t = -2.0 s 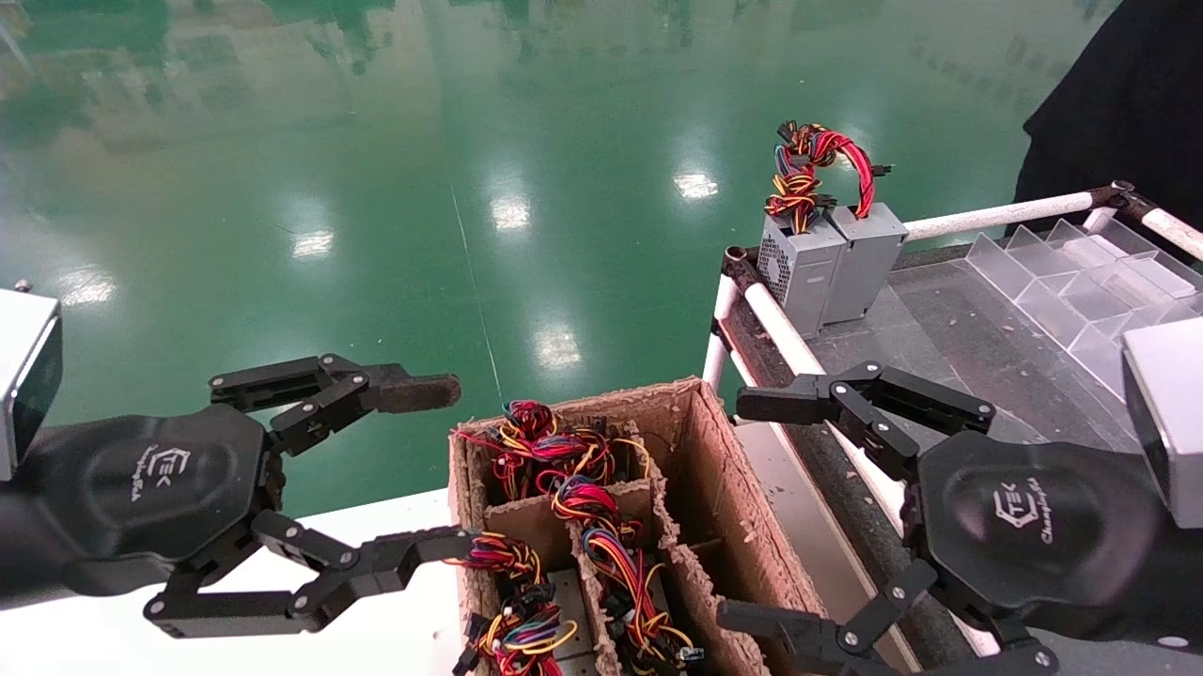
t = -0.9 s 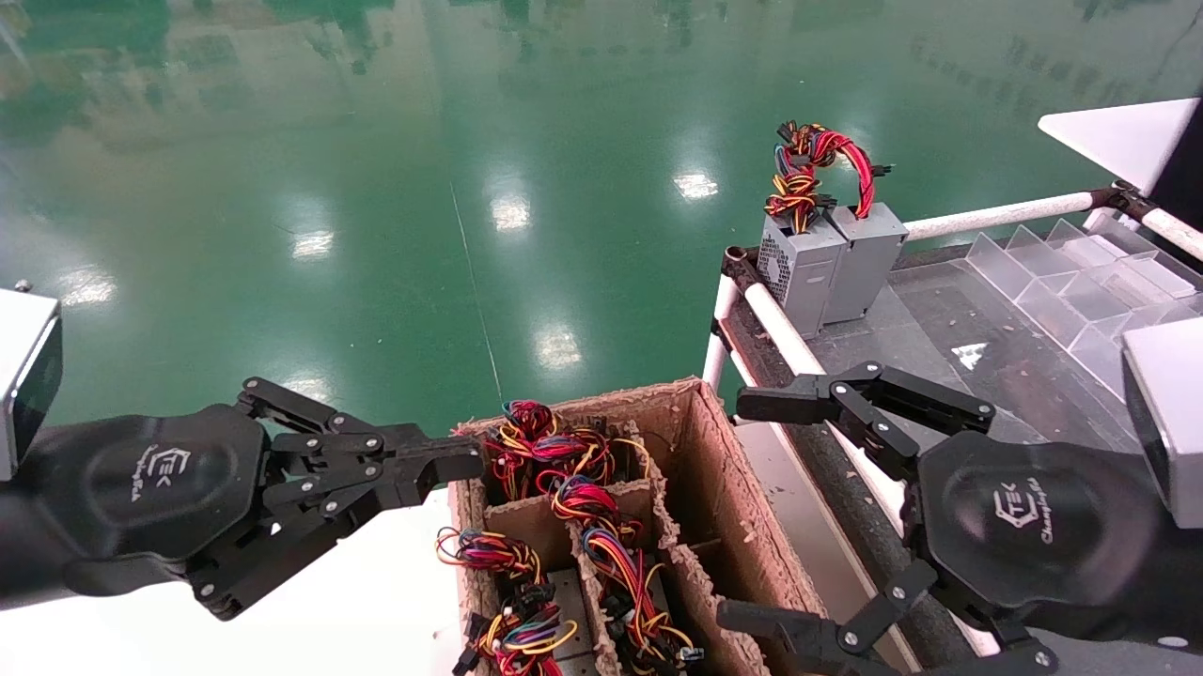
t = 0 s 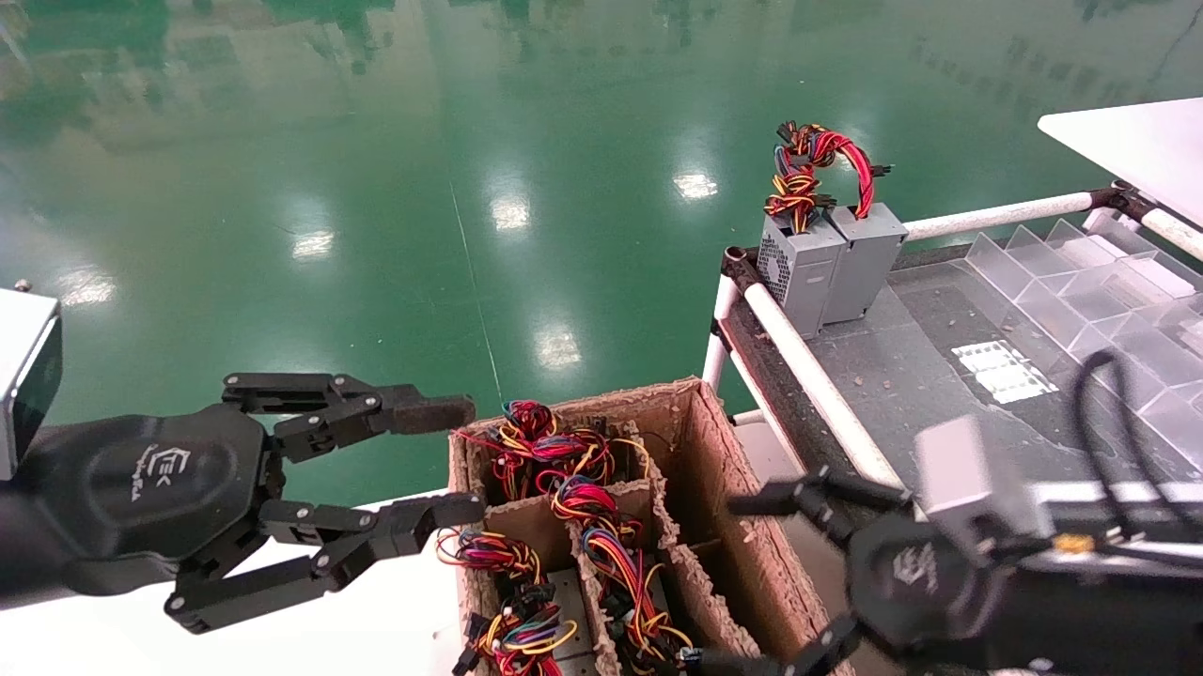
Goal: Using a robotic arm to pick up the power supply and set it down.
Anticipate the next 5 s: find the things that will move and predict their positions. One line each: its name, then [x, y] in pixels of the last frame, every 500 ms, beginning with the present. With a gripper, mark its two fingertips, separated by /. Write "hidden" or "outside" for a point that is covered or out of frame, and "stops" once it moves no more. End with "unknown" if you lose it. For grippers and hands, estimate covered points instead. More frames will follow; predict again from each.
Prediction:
grey power supply with bundled cables: hidden hidden hidden hidden hidden hidden [684, 634] [771, 524] [922, 333] [1006, 360] [962, 399]
robot's left gripper: [374, 541]/[374, 480] [355, 586]/[358, 450] [337, 612]/[344, 436] stops
robot's right gripper: outside/[698, 559] outside outside outside outside outside outside [772, 435]/[774, 425] [936, 269]/[940, 262] [1003, 311]/[1008, 305] [938, 340]/[942, 335]

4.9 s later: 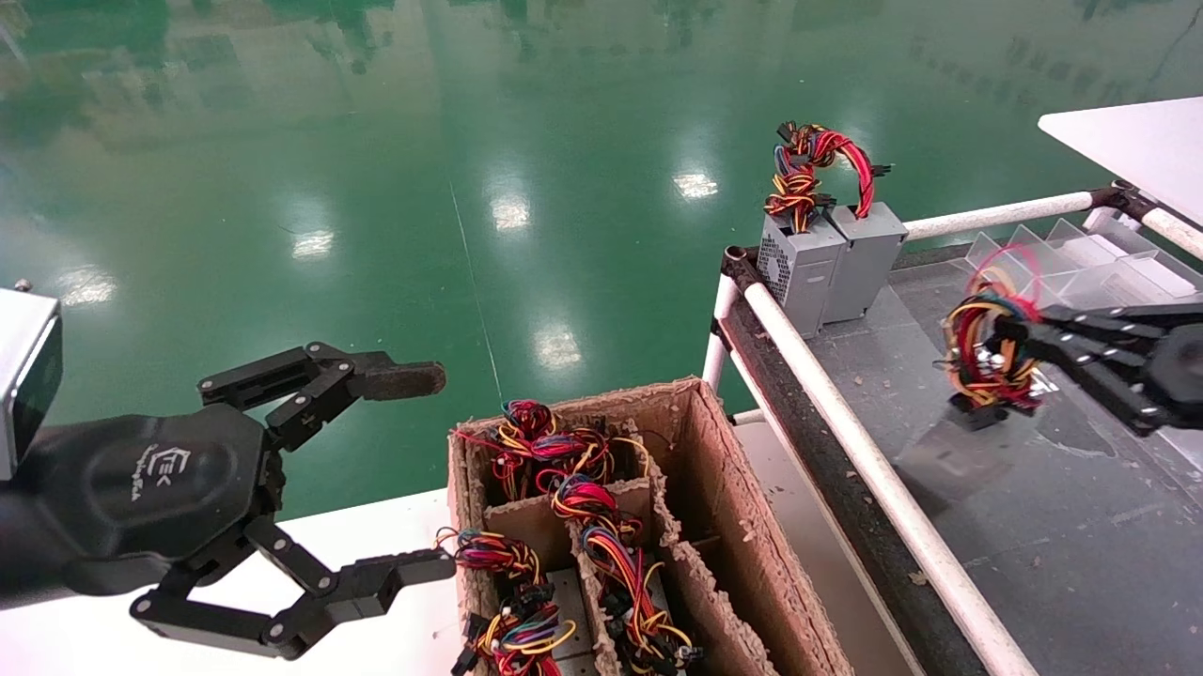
grey power supply with bundled cables: [970, 404] [929, 381] [872, 325] [861, 304] [835, 297] [826, 274] [824, 270] [828, 258] [849, 249] [861, 260] [859, 271]
robot's right gripper: [955, 341]/[959, 336] [879, 316]/[883, 311] [838, 273]/[842, 268] [822, 235]/[826, 231] [780, 227]/[784, 223] [777, 205]/[781, 201] [778, 204]/[784, 199] [803, 172]/[822, 157] [886, 96]/[943, 77] [858, 126]/[930, 100] [848, 143]/[920, 116]

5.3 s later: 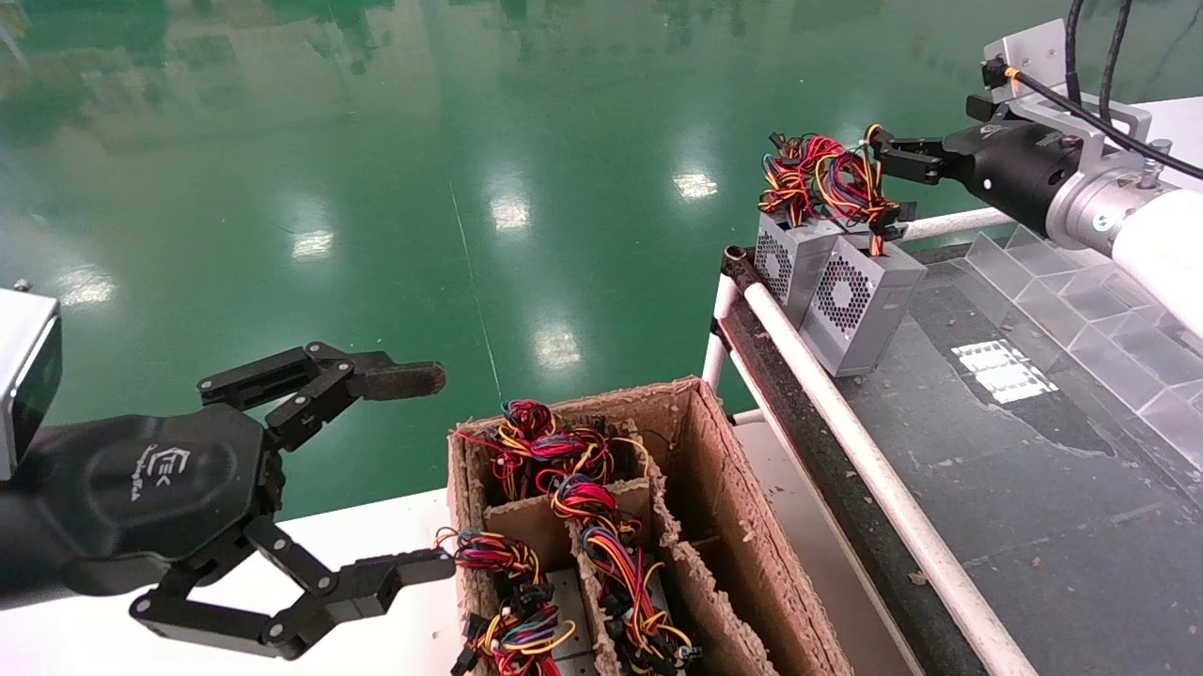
grey power supply with bundled cables: [859, 274] [855, 284] [851, 285] [846, 286] [842, 287] stops
robot's right gripper: [842, 151]/[912, 124] [845, 167]/[914, 144] [853, 168]/[924, 146] [831, 173]/[899, 151] [815, 172]/[882, 150] [818, 188]/[883, 165] [823, 201]/[886, 177] [839, 217]/[899, 194] [866, 129]/[929, 110] [842, 121]/[903, 95] [802, 171]/[856, 130]

